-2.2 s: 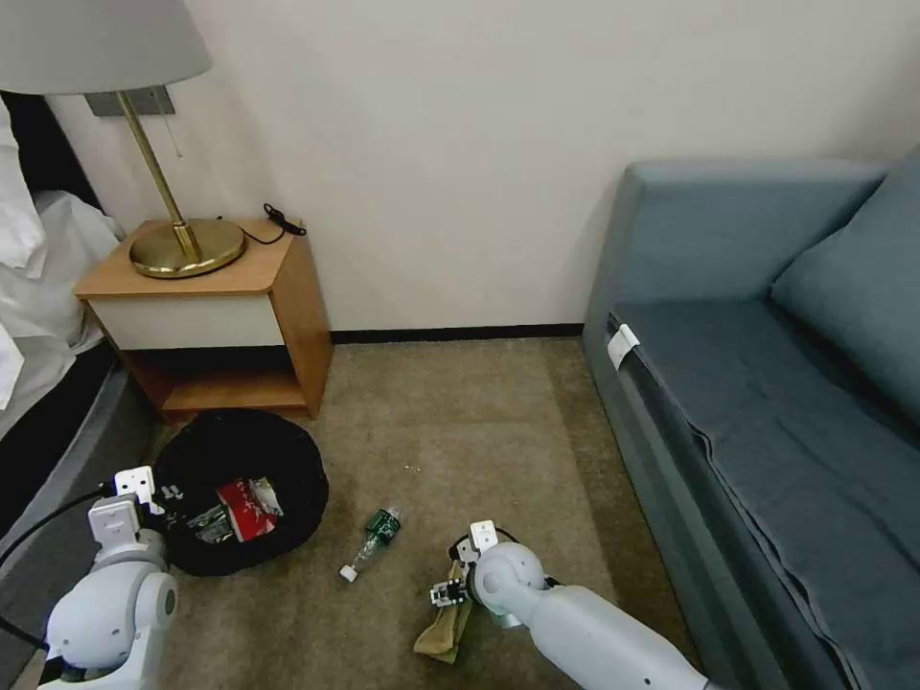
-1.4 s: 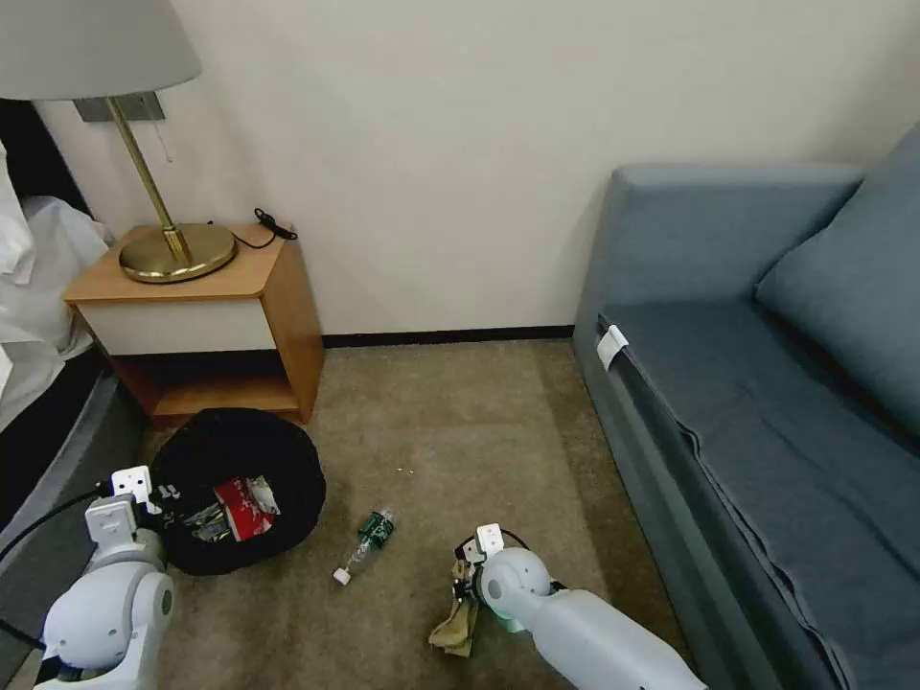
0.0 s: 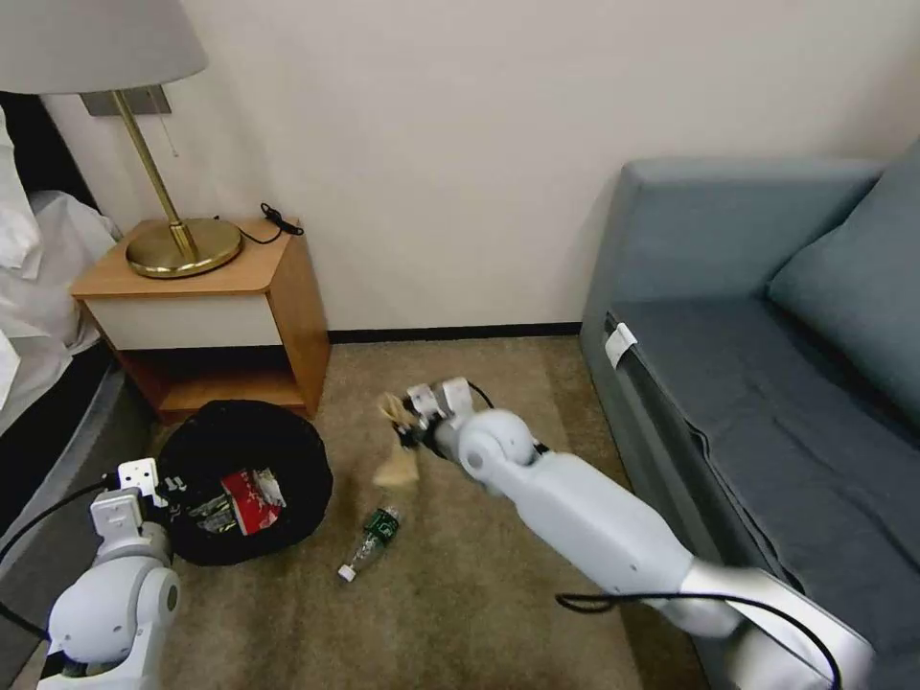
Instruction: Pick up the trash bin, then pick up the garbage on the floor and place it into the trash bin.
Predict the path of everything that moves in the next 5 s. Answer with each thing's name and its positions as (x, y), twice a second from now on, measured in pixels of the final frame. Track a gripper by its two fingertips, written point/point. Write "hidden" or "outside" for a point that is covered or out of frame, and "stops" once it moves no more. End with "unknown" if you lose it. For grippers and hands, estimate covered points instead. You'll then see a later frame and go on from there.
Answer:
trash bin with black liner: (244, 483) (252, 476) (254, 476) (250, 478) (236, 476) (218, 471) (224, 461) (230, 451) (230, 444) (226, 440) (171, 430)
crumpled brown paper bag: (398, 443) (303, 439) (267, 455) (269, 485) (259, 493) (241, 486) (252, 474) (263, 462) (265, 455) (262, 451) (217, 438)
robot's left gripper: (166, 471)/(168, 471) (177, 460)/(179, 460) (180, 464)/(181, 464) (180, 466)/(182, 465) (145, 470)/(147, 469) (132, 470)/(134, 469) (140, 451)/(142, 450) (150, 450)/(151, 449) (152, 445)/(154, 444) (144, 443)/(146, 442) (84, 439)/(86, 438)
robot's right gripper: (398, 428)/(398, 429) (293, 393)/(292, 394) (266, 429)/(252, 437) (285, 427)/(242, 453) (357, 357)/(319, 395) (387, 413)/(375, 462) (379, 464)/(390, 513) (360, 504)/(383, 549) (386, 507)/(410, 549) (382, 498)/(404, 541) (391, 497)/(412, 540)

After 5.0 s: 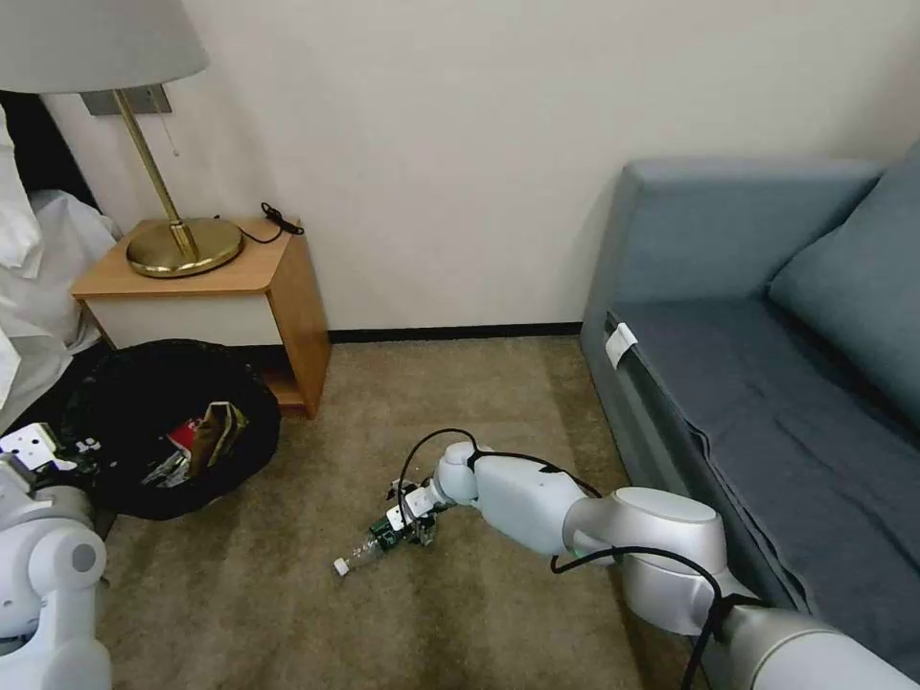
trash bin with black liner: (171, 430) (191, 436) (194, 441) (188, 443) (191, 443) (196, 441) (208, 434) (217, 428) (218, 425) (227, 441) (241, 468)
crumpled brown paper bag: (217, 438) (236, 444) (239, 448) (233, 450) (235, 451) (239, 450) (250, 444) (258, 441) (256, 446) (262, 459) (274, 475)
plastic bottle with green label: (372, 543) (372, 543) (372, 543) (375, 533) (379, 450) (365, 380) (275, 358) (208, 347) (230, 376) hidden hidden
robot's left gripper: (84, 439)/(86, 438) (108, 444)/(110, 443) (110, 449)/(112, 448) (104, 450)/(105, 449) (102, 450)/(104, 449) (113, 447)/(115, 446) (131, 434)/(133, 433) (138, 427)/(140, 426) (138, 427)/(140, 426) (142, 433)/(144, 433) (181, 464)/(182, 463)
robot's right gripper: (391, 497)/(412, 540) (389, 508)/(409, 550) (393, 517)/(403, 537) (397, 514)/(400, 520) (382, 447)/(385, 453) (402, 351)/(402, 358) (290, 306)/(288, 315) (244, 374)/(238, 381) (274, 383)/(259, 407) (277, 350)/(242, 402) (356, 272)/(313, 310)

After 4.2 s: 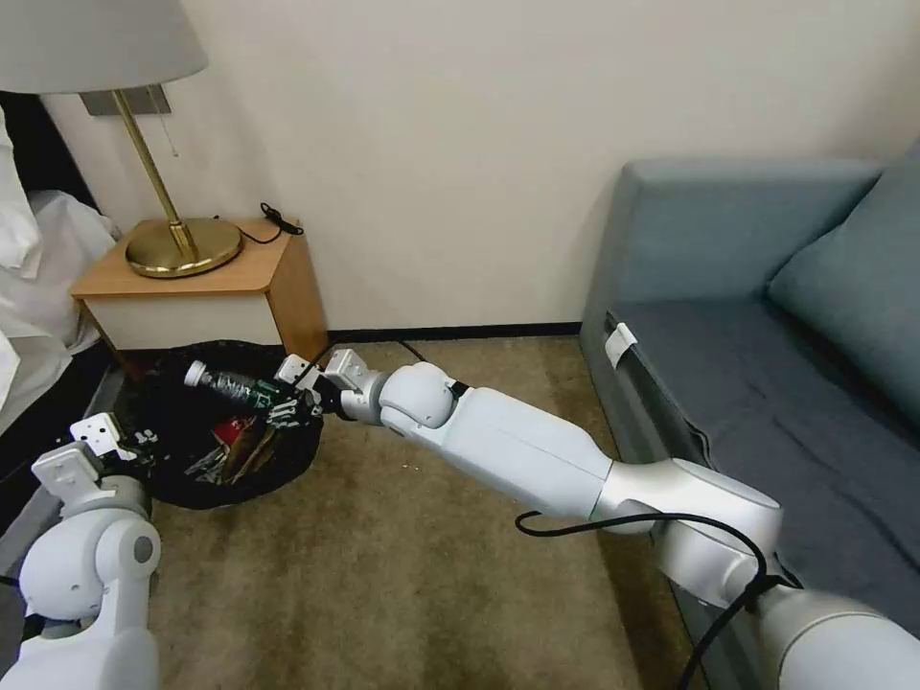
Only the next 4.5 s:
trash bin with black liner: (218, 424) (233, 452) (247, 479) (249, 496) stops
crumpled brown paper bag: (254, 448) (266, 465) (278, 482) (276, 487) stops
robot's left gripper: (140, 428)/(142, 428) (154, 446)/(155, 445) (186, 484)/(188, 483) (182, 515)/(199, 502) (91, 495)/(158, 469) (150, 390)/(229, 392) (252, 376)/(316, 381) stops
robot's right gripper: (278, 376)/(256, 411) (300, 309)/(260, 356) (387, 271)/(343, 305) (405, 295)/(362, 326) (424, 300)/(380, 322) (489, 336)/(448, 330) (526, 359)/(486, 349) (527, 371)/(487, 361) stops

